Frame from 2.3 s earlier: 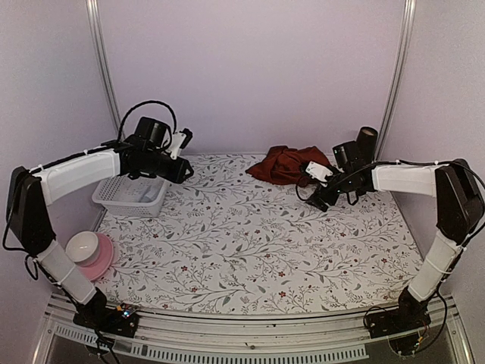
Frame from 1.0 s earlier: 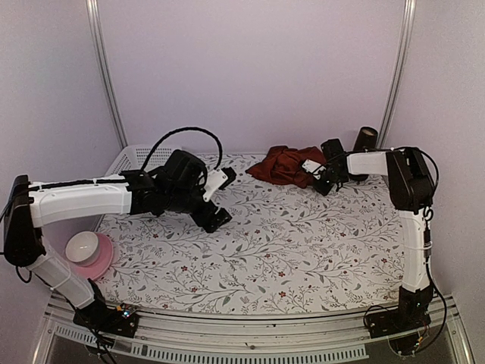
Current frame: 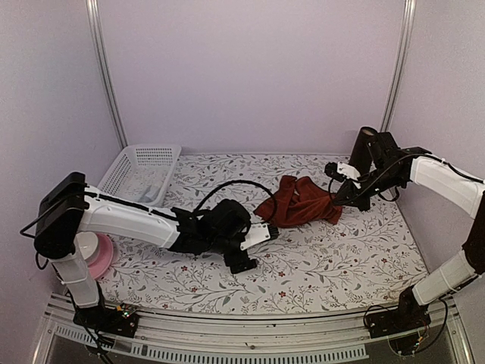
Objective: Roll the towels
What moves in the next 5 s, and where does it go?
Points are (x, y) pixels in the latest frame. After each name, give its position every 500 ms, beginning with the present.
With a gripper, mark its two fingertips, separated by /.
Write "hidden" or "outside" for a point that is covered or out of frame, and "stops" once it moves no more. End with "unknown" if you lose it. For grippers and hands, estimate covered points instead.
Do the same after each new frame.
dark red towel: (299, 203) (311, 203) (311, 202) (311, 202) (311, 203) (310, 204) (309, 205) (310, 205) (308, 206) (306, 212) (306, 220)
robot's left gripper: (248, 230)/(257, 261) (255, 218)/(260, 245) (263, 208)/(264, 224) (268, 208)/(267, 218) (268, 215)/(268, 215) (263, 210)/(263, 210) (265, 214)/(266, 226) (271, 210)/(272, 219) (266, 221)/(266, 221) (270, 229)/(270, 229) (280, 233)/(280, 233)
robot's right gripper: (333, 203)/(333, 202) (356, 195)/(357, 194) (355, 196)/(356, 195) (355, 196)/(356, 195) (355, 196)/(356, 195) (345, 199)/(346, 197) (346, 199)/(347, 197) (346, 199)/(347, 197) (347, 199)/(349, 196) (329, 220)/(331, 201) (307, 246)/(303, 220)

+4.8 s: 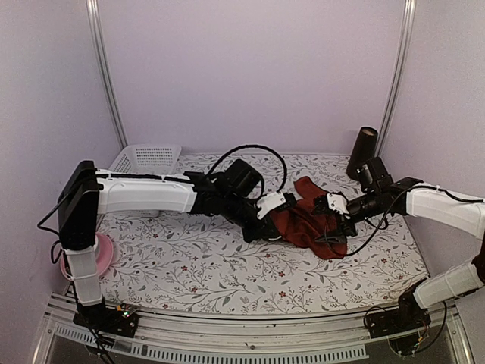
dark red towel: (308, 220) (303, 221) (304, 221) (304, 221) (303, 221) (302, 221) stops
robot's left gripper: (277, 235)/(277, 235) (285, 225)/(285, 225) (281, 225)/(281, 225) (284, 223)/(284, 223) (279, 226)/(282, 229) (260, 226)/(271, 250) (273, 237)/(282, 265) (277, 239)/(283, 253) (282, 240)/(287, 254) (286, 239)/(289, 252) (282, 241)/(284, 251)
robot's right gripper: (315, 240)/(312, 215) (296, 245)/(294, 220) (291, 243)/(291, 229) (288, 240)/(289, 223) (283, 233)/(283, 232) (286, 228)/(287, 227) (288, 231)/(289, 230) (289, 232)/(290, 230) (290, 237)/(290, 235) stops

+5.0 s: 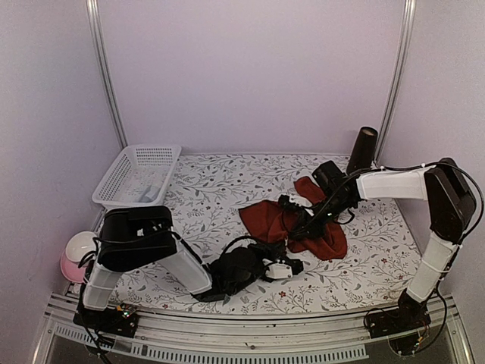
robot's left gripper: (282, 241)/(284, 250) (278, 240)/(278, 240) (280, 229)/(280, 229) (277, 235)/(277, 235) (278, 234)/(278, 234) (276, 230)/(276, 230) (276, 230)/(276, 231) (267, 228)/(273, 245) (273, 230)/(280, 243) (277, 228)/(282, 235) (280, 229)/(284, 237)
robot's right gripper: (290, 237)/(291, 236) (292, 238)/(292, 237) (297, 233)/(297, 226) (292, 252)/(289, 233) (287, 245)/(287, 227) (282, 253)/(281, 238) (280, 244)/(280, 243) (281, 240)/(281, 239) stops

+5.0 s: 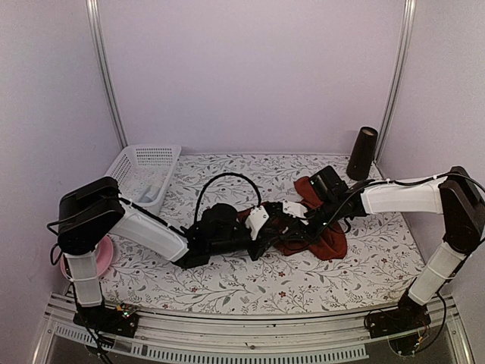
dark red towel: (298, 222) (298, 222) (297, 219) (270, 220) (258, 220) (248, 218) (241, 219) (241, 233) (240, 236) stops
robot's left gripper: (280, 230)/(284, 236) (280, 233)/(280, 234) (250, 201)/(250, 201) (196, 190)/(197, 190) (180, 190)/(180, 190) (171, 188)/(171, 188) (160, 185)/(161, 185) (163, 193)/(163, 193) (164, 197)/(164, 197) (168, 205)/(168, 205) (170, 207)/(170, 207)
robot's right gripper: (283, 238)/(283, 237) (284, 238)/(284, 237) (290, 247)/(291, 219) (303, 249)/(303, 218) (297, 251)/(299, 220) (299, 232)/(301, 222) (309, 219)/(309, 216) (301, 233)/(302, 227) (318, 221)/(327, 192) (313, 255)/(316, 222) (308, 260)/(313, 229)

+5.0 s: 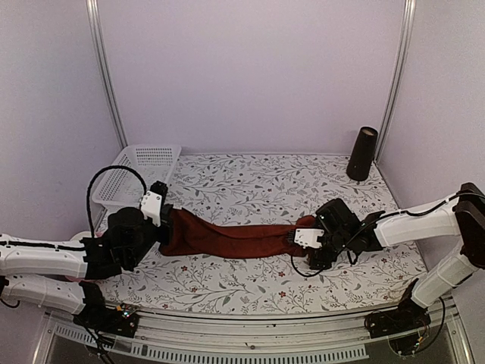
dark red towel: (239, 237) (243, 237) (246, 237) (249, 236) (250, 236) (250, 237) (251, 237) (251, 234) (260, 218) (256, 243) (253, 248)
robot's left gripper: (170, 207)/(170, 207) (168, 208)/(168, 208) (169, 208)/(169, 208) (170, 209)/(170, 209) (170, 209)/(170, 209) (170, 209)/(171, 209) (171, 209)/(171, 209) (171, 203)/(171, 203) (155, 173)/(155, 173) (167, 184)/(167, 184) (168, 202)/(168, 202)
robot's right gripper: (309, 259)/(314, 228) (332, 245)/(341, 215) (343, 242)/(353, 215) (355, 225)/(369, 200) (351, 221)/(367, 199) (355, 244)/(370, 222) (356, 245)/(362, 237) (364, 224)/(365, 223) (388, 180)/(388, 179) (371, 207)/(371, 205) (343, 252)/(343, 247)

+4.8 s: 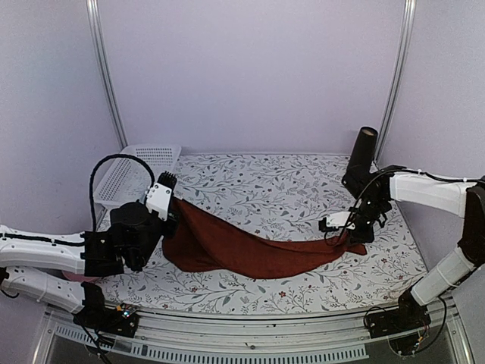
dark red towel: (252, 247) (254, 249) (254, 249) (254, 249) (255, 250) (259, 249) (274, 230) (278, 207) (274, 241) (278, 224) (282, 206)
robot's left gripper: (170, 195)/(170, 195) (165, 203)/(165, 203) (166, 203)/(166, 203) (168, 204)/(168, 204) (170, 206)/(170, 206) (174, 206)/(174, 206) (178, 199)/(178, 200) (150, 167)/(150, 167) (180, 181)/(180, 181) (194, 177)/(194, 177) (193, 160)/(193, 160)
robot's right gripper: (349, 244)/(349, 241) (339, 232)/(342, 216) (333, 232)/(335, 208) (330, 231)/(330, 223) (330, 229)/(330, 227) (338, 215)/(338, 214) (379, 175)/(380, 174) (416, 143)/(417, 142) (373, 192)/(373, 192) (370, 176)/(371, 176) (379, 171)/(379, 170)

